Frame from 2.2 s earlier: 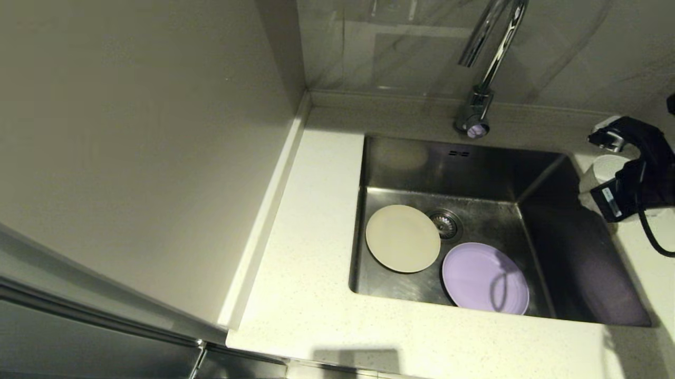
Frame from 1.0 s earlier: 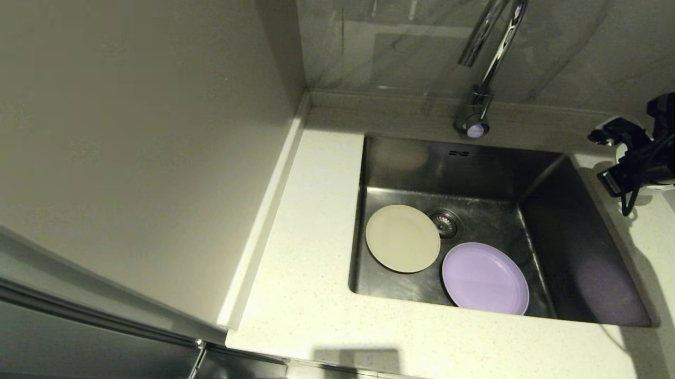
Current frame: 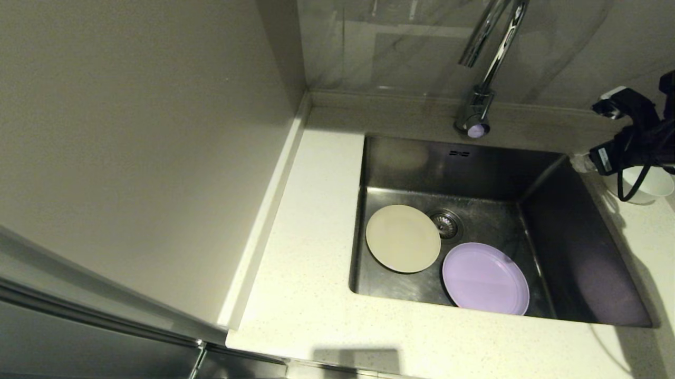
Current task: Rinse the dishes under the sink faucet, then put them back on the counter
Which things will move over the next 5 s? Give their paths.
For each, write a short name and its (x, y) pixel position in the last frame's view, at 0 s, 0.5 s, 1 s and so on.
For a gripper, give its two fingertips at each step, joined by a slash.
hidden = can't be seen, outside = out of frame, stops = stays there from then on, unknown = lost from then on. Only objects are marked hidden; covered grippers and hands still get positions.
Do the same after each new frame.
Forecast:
robot's right gripper: (575, 162)/(614, 146) (535, 196)/(569, 176) (510, 216)/(515, 212) (474, 218)/(475, 218) (449, 233)/(462, 222) (433, 241)/(451, 225) (426, 235)/(446, 220) (423, 239)/(444, 224) (425, 241)/(440, 230) (432, 235)/(433, 234) (435, 216)/(436, 215)

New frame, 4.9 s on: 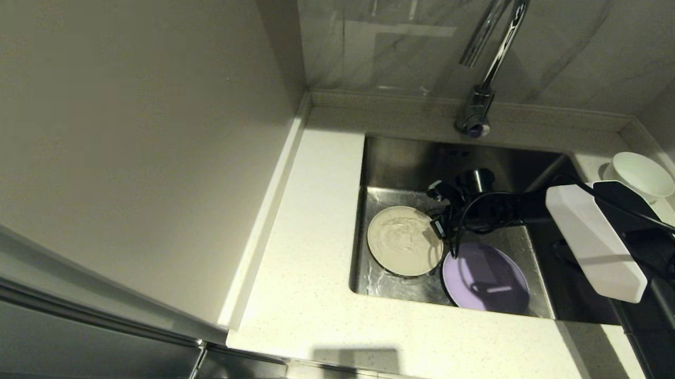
beige plate: (405, 241) (414, 226) (430, 214) (466, 209) (494, 196) (508, 191) (534, 171) (563, 144) (589, 122) (616, 100) (620, 108)
robot's right gripper: (434, 221)/(434, 221) (440, 204)/(441, 204) (460, 192)/(461, 191) (496, 183)/(497, 182) (521, 164)/(522, 164) (544, 166)/(545, 165) (579, 152)/(580, 152) (625, 110)/(626, 110) outside outside outside

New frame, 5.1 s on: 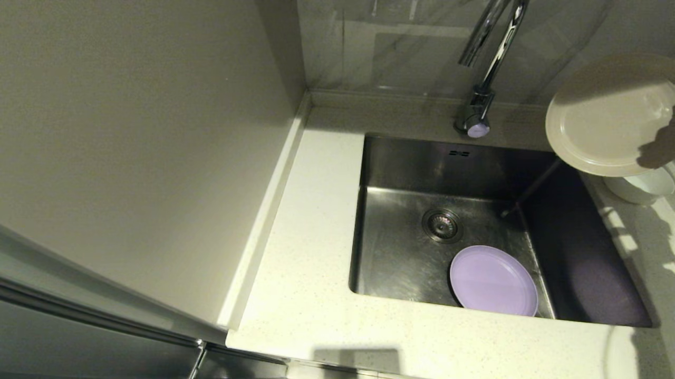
beige plate: (618, 115) (639, 134) (670, 227) (674, 263) (674, 270) (674, 273) stops
robot's right gripper: outside outside outside outside outside outside outside outside (619, 226)/(664, 199) (540, 246)/(573, 214) (493, 252)/(519, 224)

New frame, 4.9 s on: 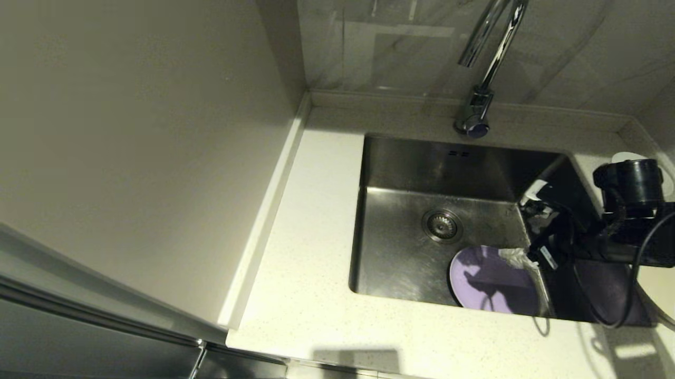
purple plate: (494, 284) (494, 284) (494, 284) (494, 284) (494, 284) (493, 279) (489, 272) stops
robot's right gripper: (503, 251)/(530, 222) (482, 248)/(507, 224) (497, 255)/(515, 228) (496, 262)/(513, 234) (489, 253)/(506, 226) (484, 248)/(503, 223) (464, 223)/(489, 204) (466, 212)/(492, 194) (486, 233)/(509, 210) (485, 243)/(506, 219) (473, 232)/(496, 211)

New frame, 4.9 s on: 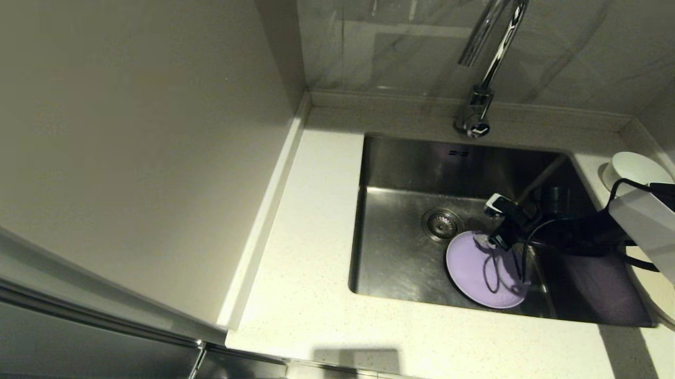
robot's right gripper: (476, 236)/(498, 214) (454, 220)/(480, 202) (469, 214)/(496, 197) (486, 236)/(511, 214) (483, 241)/(508, 220) (467, 238)/(490, 216) (446, 240)/(470, 218) (437, 234)/(462, 212) (476, 234)/(501, 212) (489, 250)/(509, 228) (486, 249)/(505, 228)

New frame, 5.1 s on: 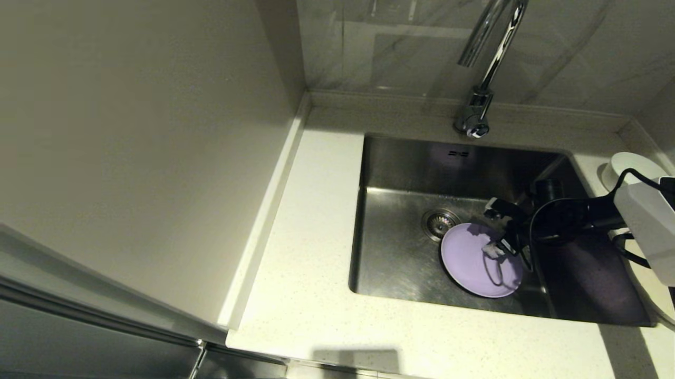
purple plate: (482, 260) (479, 259) (472, 248) (472, 248) (472, 248) (472, 248) (472, 248) (473, 251) (474, 256) (477, 248) (491, 233)
robot's right gripper: (487, 249)/(504, 230) (494, 241)/(495, 240) (495, 227)/(496, 227) (502, 216)/(503, 216) (508, 224)/(512, 221) (495, 238)/(511, 226) (486, 246)/(504, 232) (489, 248)/(503, 236) (496, 243)/(497, 242) (497, 229)/(498, 229) (519, 210)/(519, 210)

